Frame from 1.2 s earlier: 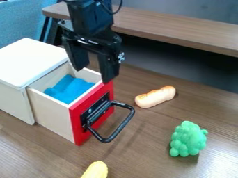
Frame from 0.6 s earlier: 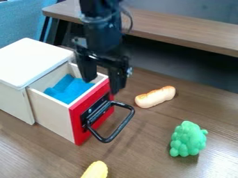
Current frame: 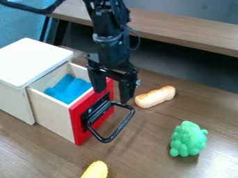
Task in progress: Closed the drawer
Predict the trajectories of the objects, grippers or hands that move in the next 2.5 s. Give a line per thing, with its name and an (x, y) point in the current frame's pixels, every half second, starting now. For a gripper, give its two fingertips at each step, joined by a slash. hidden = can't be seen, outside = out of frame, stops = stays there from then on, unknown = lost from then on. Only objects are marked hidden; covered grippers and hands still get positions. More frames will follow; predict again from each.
wooden drawer with red front and black handle: (75, 103) (75, 102) (69, 99) (54, 93) (39, 86) (33, 82)
blue cloth: (68, 90) (68, 90) (62, 87) (48, 82) (38, 77) hidden
black robot gripper: (99, 92)/(124, 104) (102, 103)/(123, 112) (95, 102)/(115, 112) (78, 98)/(97, 107) (59, 94)/(78, 104) (50, 91)/(68, 101)

